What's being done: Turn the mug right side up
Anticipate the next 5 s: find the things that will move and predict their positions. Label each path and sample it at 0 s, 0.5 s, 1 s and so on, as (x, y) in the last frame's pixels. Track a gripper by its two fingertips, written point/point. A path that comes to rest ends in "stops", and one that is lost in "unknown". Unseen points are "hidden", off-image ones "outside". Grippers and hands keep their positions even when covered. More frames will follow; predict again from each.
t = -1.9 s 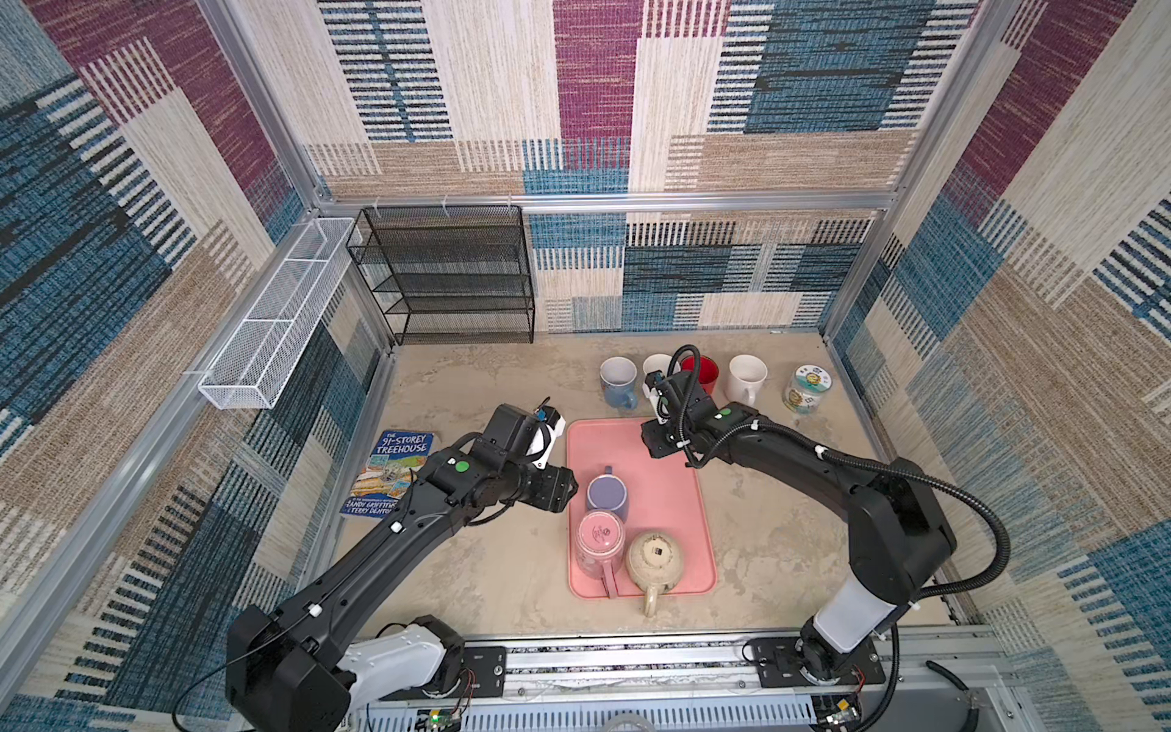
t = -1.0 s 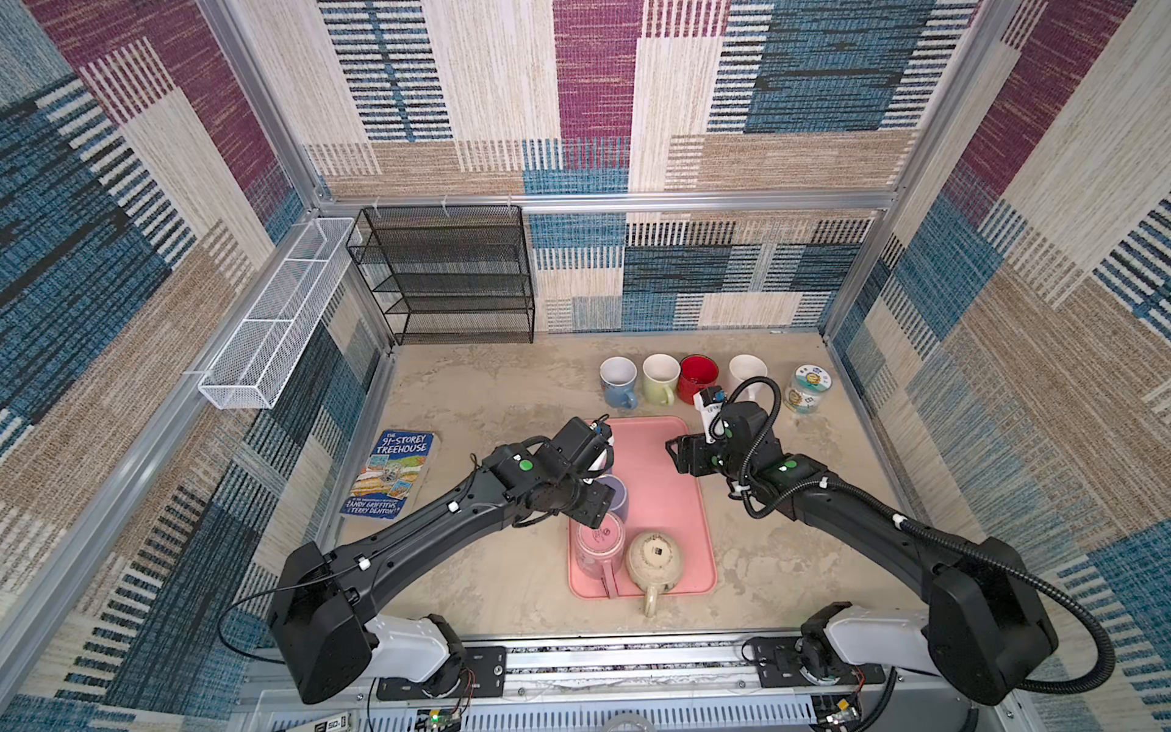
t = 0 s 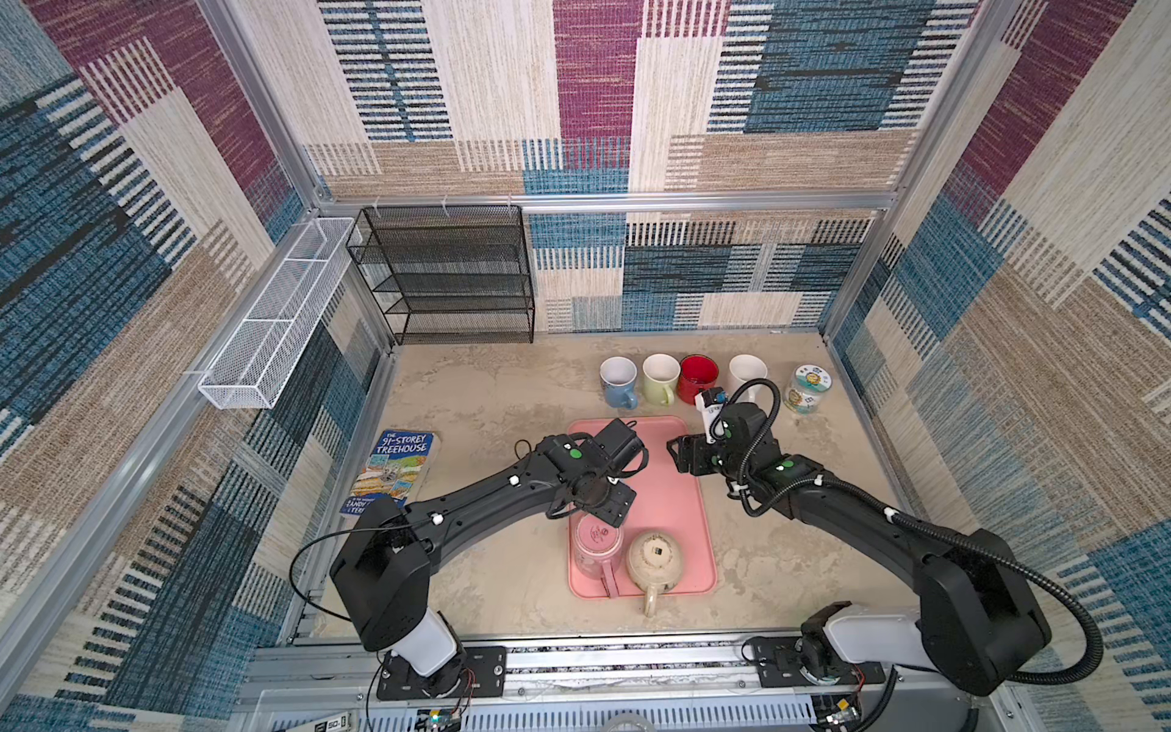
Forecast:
purple mug: hidden (617, 490) (624, 478) (637, 454) (638, 450) (631, 452) (607, 464) (595, 470) (595, 470) (595, 470) (598, 479)
robot's left gripper: (589, 491)/(621, 510) (593, 484)/(624, 501) (609, 462)/(639, 475) (617, 446)/(646, 457) (592, 455)/(618, 462) (575, 473)/(602, 478) (557, 461)/(585, 468) (552, 478)/(578, 482) (555, 497)/(580, 498) (567, 483)/(592, 481) (575, 466)/(598, 464)
robot's right gripper: (668, 445)/(700, 442) (668, 445)/(700, 441) (669, 443)/(701, 440) (672, 449)/(705, 446) (661, 427)/(694, 426) (653, 424)/(685, 422) (627, 445)/(658, 438) (605, 415)/(638, 406) (597, 421)/(626, 410) (599, 435)/(628, 424) (615, 449)/(644, 438)

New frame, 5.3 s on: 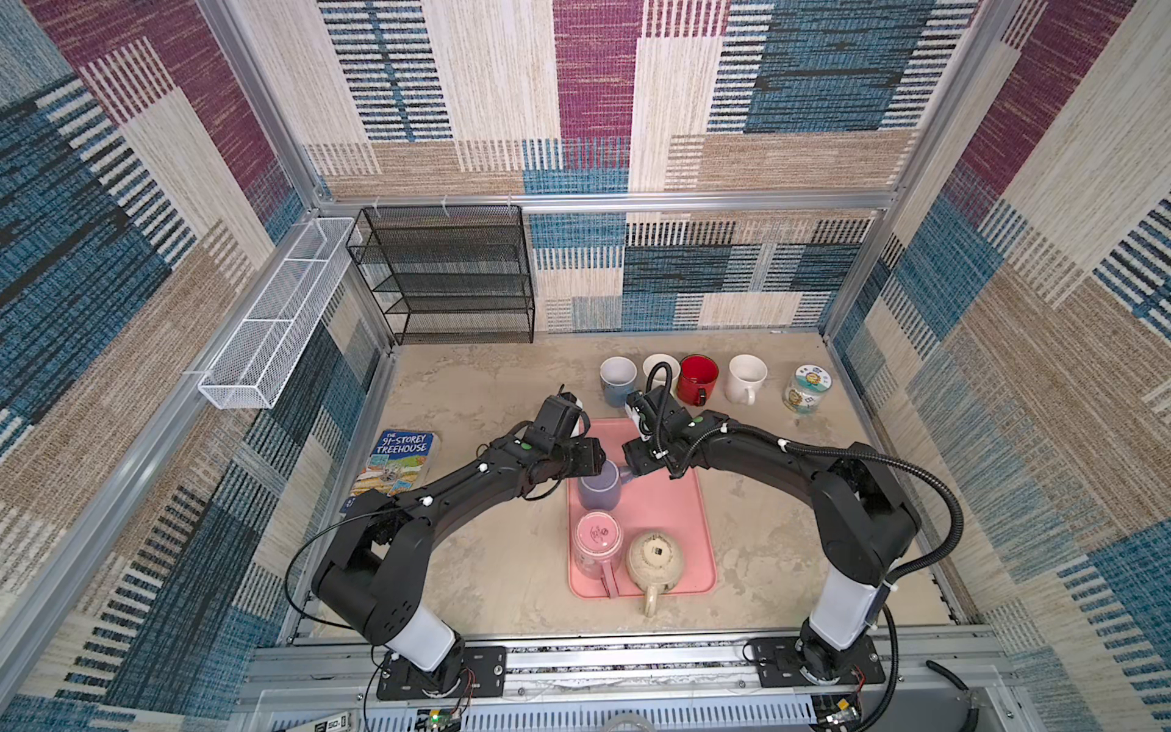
purple mug: (600, 485) (602, 484) (603, 479) (607, 464) (615, 448) stops
robot's left gripper: (582, 460)/(604, 458) (576, 466)/(594, 464) (580, 494)/(595, 493) (596, 477)/(610, 475) (603, 464)/(616, 463) (599, 471)/(612, 469) (600, 469)/(614, 467) (599, 472)/(613, 470) (597, 459)/(611, 457) (577, 460)/(594, 459) (554, 469)/(574, 469)
robot's right gripper: (627, 460)/(656, 448) (634, 464)/(663, 453) (635, 470)/(663, 458) (636, 475)/(664, 463) (645, 452)/(675, 442) (632, 406)/(663, 399) (628, 423)/(659, 415) (638, 439)/(667, 431) (645, 447)/(669, 439) (637, 459)/(655, 450) (630, 466)/(648, 454)

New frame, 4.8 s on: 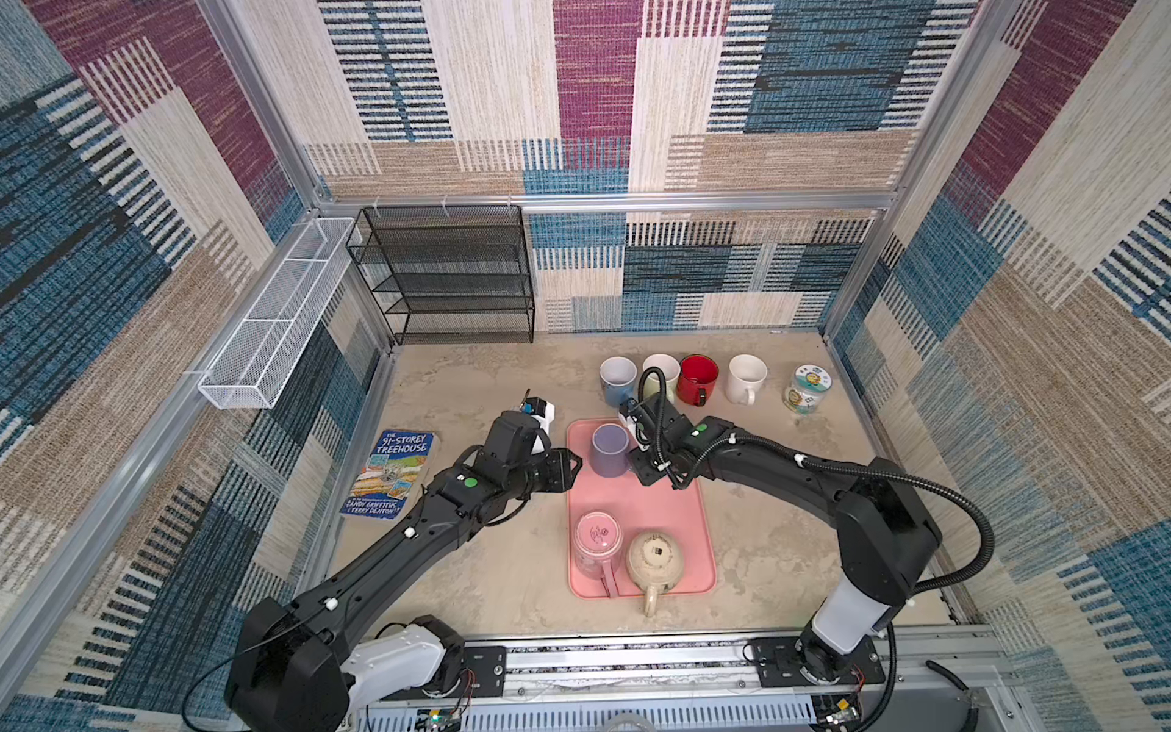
purple mug: (611, 448) (608, 448) (604, 445) (603, 443) (602, 445) (600, 427) (602, 405) stops
robot's left gripper: (562, 463)/(581, 463) (547, 475)/(567, 476) (542, 480)/(563, 481) (540, 488)/(561, 489) (541, 492)/(562, 493) (551, 491)/(570, 492) (579, 464)/(599, 466) (595, 445)/(608, 453) (604, 438)/(612, 444) stops
robot's right gripper: (633, 466)/(652, 454) (620, 463)/(635, 451) (617, 463)/(629, 453) (619, 460)/(624, 455) (619, 461)/(624, 457) (619, 448)/(625, 445) (616, 428)/(620, 425) (610, 429)/(611, 427) (610, 437)/(611, 434) stops

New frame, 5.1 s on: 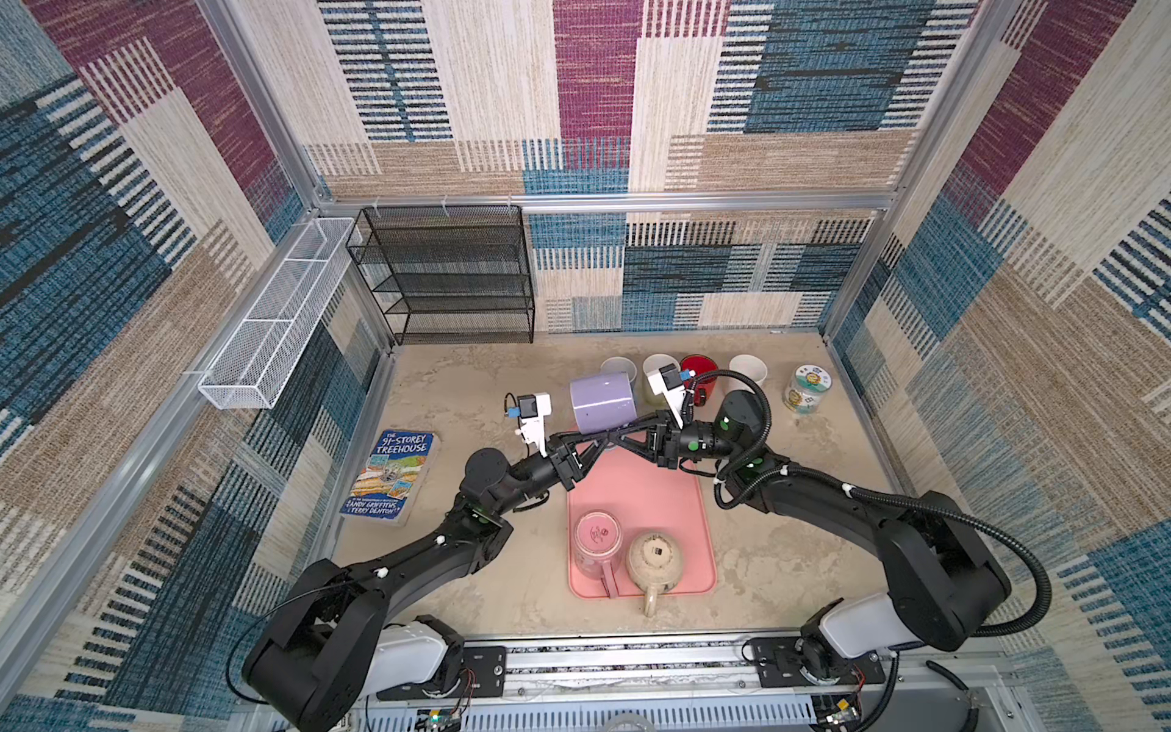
purple mug: (602, 403) (600, 399) (594, 409) (586, 409) (576, 401) (566, 397) (563, 393) (567, 383) (568, 380) (571, 386) (576, 391)
robot's left gripper: (604, 431)/(608, 433) (605, 427)/(607, 428) (597, 436)/(600, 437) (590, 434)/(593, 435) (580, 428)/(583, 429) (560, 425)/(567, 425) (546, 423)/(553, 422) (551, 406)/(558, 406) (557, 390)/(563, 391) (557, 401)/(563, 402) (567, 410)/(573, 411)
robot's right gripper: (610, 439)/(609, 436) (604, 435)/(603, 432) (599, 443)/(599, 440) (600, 445)/(600, 441) (601, 441)/(604, 436) (620, 437)/(634, 430) (630, 453)/(653, 442) (632, 451)/(659, 440) (635, 448)/(664, 437) stops

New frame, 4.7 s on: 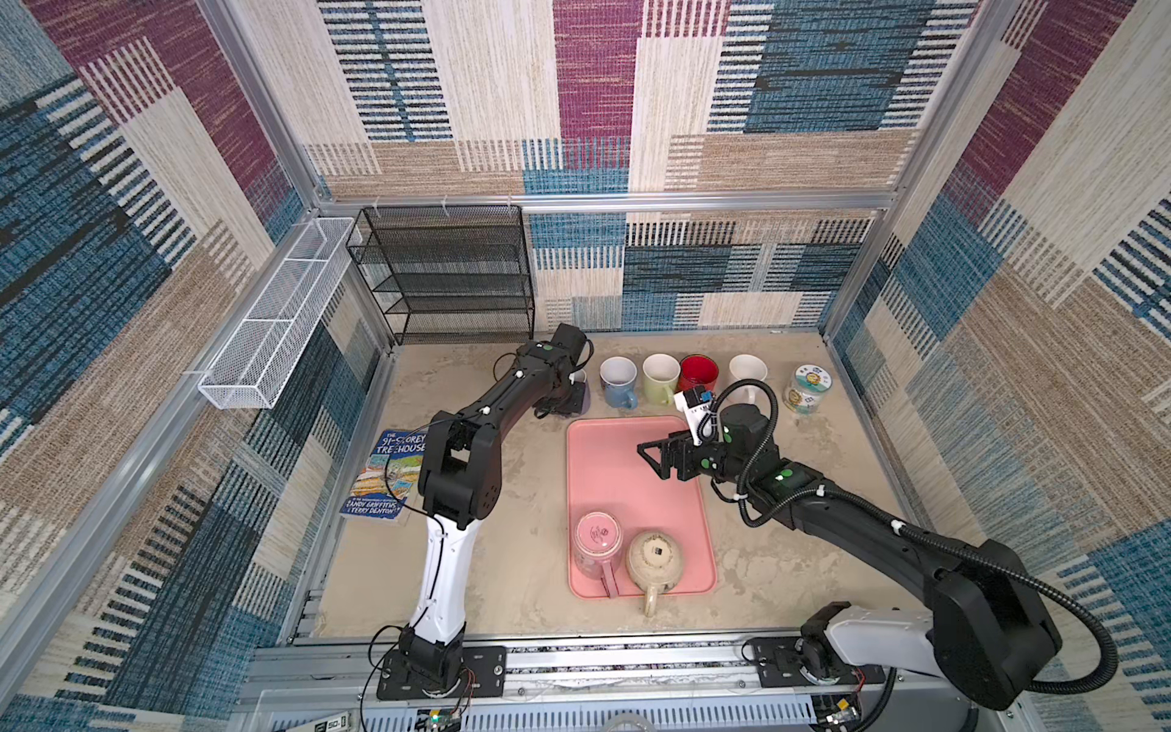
round beige mug: (653, 564) (653, 564) (653, 564) (653, 564) (653, 564) (653, 564) (653, 564) (652, 563) (649, 562) (646, 552) (655, 523)
robot's left gripper: (562, 409)/(568, 410) (569, 411)/(575, 411) (571, 411)/(582, 412) (562, 401)/(585, 402) (544, 413)/(589, 414) (528, 425)/(576, 426) (511, 457)/(559, 462) (505, 464)/(553, 469) stops
robot's right gripper: (638, 449)/(668, 438) (639, 449)/(669, 440) (639, 449)/(669, 439) (641, 443)/(673, 435) (645, 480)/(683, 467) (644, 531)/(683, 513) (644, 551)/(686, 534) (644, 564)/(689, 548) (639, 577)/(684, 560) (632, 570)/(675, 555) (641, 544)/(683, 532)

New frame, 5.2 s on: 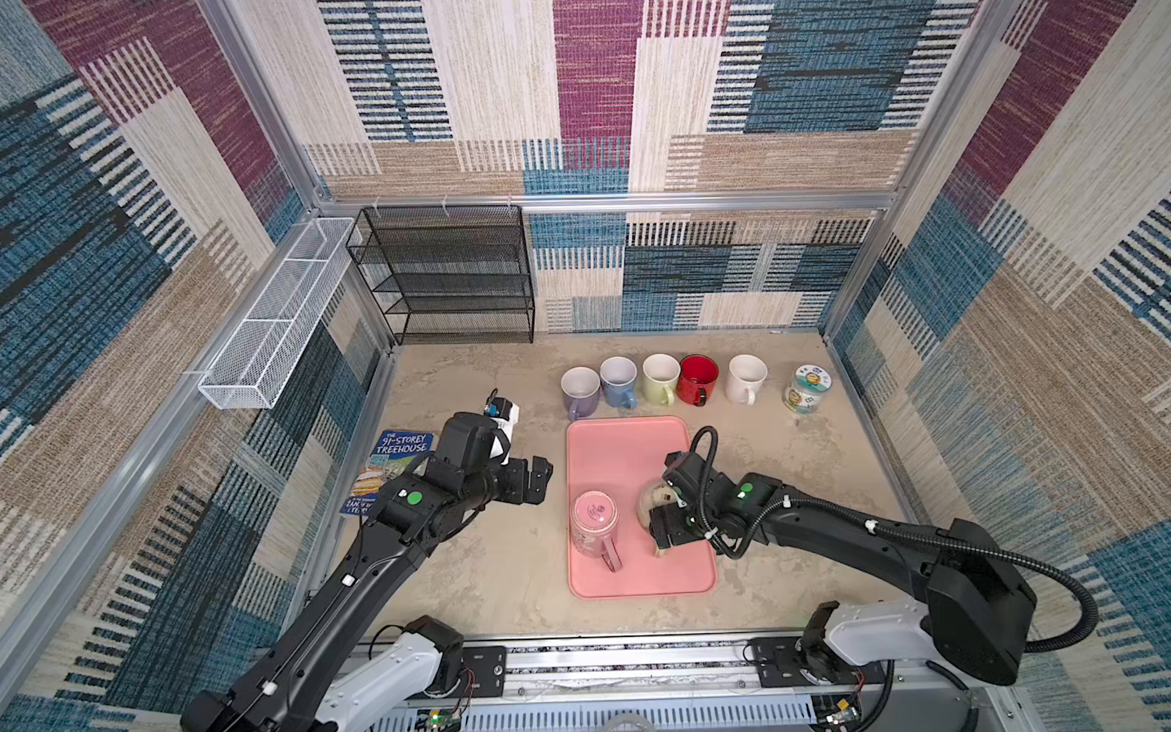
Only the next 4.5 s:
round beige mug: (662, 509) (665, 495) (668, 483) (669, 483) (669, 480) (664, 473) (656, 456) (647, 433) (635, 403) (624, 388)
robot's left gripper: (502, 462)/(551, 469) (500, 462)/(549, 469) (500, 462)/(549, 469) (500, 462)/(549, 468) (499, 462)/(549, 468) (503, 464)/(550, 472) (518, 458)/(560, 465) (546, 454)/(576, 456) (579, 444)/(592, 444) (597, 439)/(606, 438)
robot's right gripper: (652, 530)/(693, 521) (658, 507)/(696, 498) (665, 511)/(697, 502) (675, 513)/(691, 509) (680, 509)/(685, 508) (672, 501)/(680, 499) (663, 484)/(670, 482) (653, 465)/(658, 465) (644, 435)/(646, 435) (633, 417)/(634, 417)

